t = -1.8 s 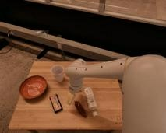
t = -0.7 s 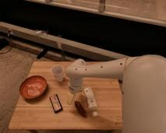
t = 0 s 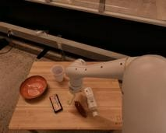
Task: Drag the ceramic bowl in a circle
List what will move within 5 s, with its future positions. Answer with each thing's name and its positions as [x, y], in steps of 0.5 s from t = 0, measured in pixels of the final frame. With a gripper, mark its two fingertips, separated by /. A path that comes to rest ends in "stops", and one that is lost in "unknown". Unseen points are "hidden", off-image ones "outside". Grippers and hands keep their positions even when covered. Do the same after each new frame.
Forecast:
red ceramic bowl: [34, 87] [34, 87] [34, 87] [34, 87] [34, 87] [34, 87] [34, 87] [34, 87] [34, 88] [38, 91] [42, 94]
robot's right gripper: [70, 104]/[80, 92] [70, 104]/[80, 92] [70, 104]/[79, 91] [61, 100]/[70, 86] [50, 100]/[57, 85] [44, 103]/[48, 87] [40, 102]/[43, 86] [37, 105]/[39, 89] [36, 106]/[37, 95] [38, 101]/[39, 99] [42, 107]/[42, 106]

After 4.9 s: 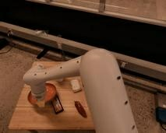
red ceramic bowl: [42, 94] [42, 93] [41, 91] [41, 92] [41, 98] [43, 98] [49, 89] [42, 94] [34, 102] [44, 102] [45, 98]
translucent plastic cup: [58, 73] [59, 72] [59, 71] [60, 71] [60, 71] [60, 71] [60, 71] hidden hidden [60, 71] [60, 71]
robot's right gripper: [41, 106]/[41, 105] [49, 104]/[50, 103] [46, 98]/[46, 97] [36, 105]/[36, 104] [34, 114]/[34, 113] [45, 110]/[45, 109] [51, 100]/[51, 100] [42, 103]/[42, 102] [33, 114]/[32, 112] [42, 115]/[42, 114] [51, 108]/[51, 104]

